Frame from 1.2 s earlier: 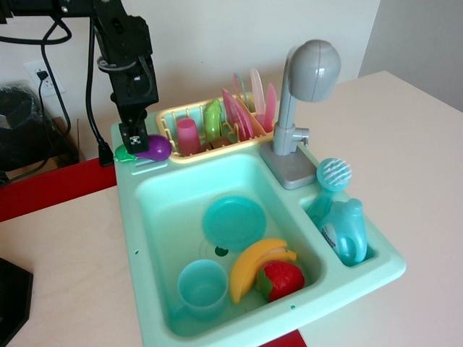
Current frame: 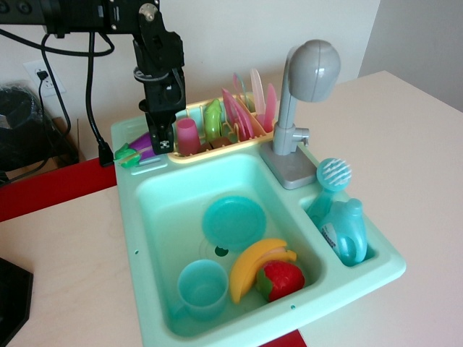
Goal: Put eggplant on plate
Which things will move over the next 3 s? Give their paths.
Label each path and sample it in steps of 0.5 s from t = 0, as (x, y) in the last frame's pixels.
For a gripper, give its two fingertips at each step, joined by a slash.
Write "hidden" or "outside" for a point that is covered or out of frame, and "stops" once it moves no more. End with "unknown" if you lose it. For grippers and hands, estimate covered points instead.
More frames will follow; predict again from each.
purple toy eggplant: (143, 147) (143, 148) (152, 143) (178, 152) (206, 178) (213, 205) (216, 213)
black robot gripper: (164, 153)/(158, 130) (163, 158)/(156, 137) (175, 154)/(167, 133) (204, 164)/(196, 144) (233, 192)/(225, 172) (237, 220)/(230, 199) (239, 228)/(231, 206)

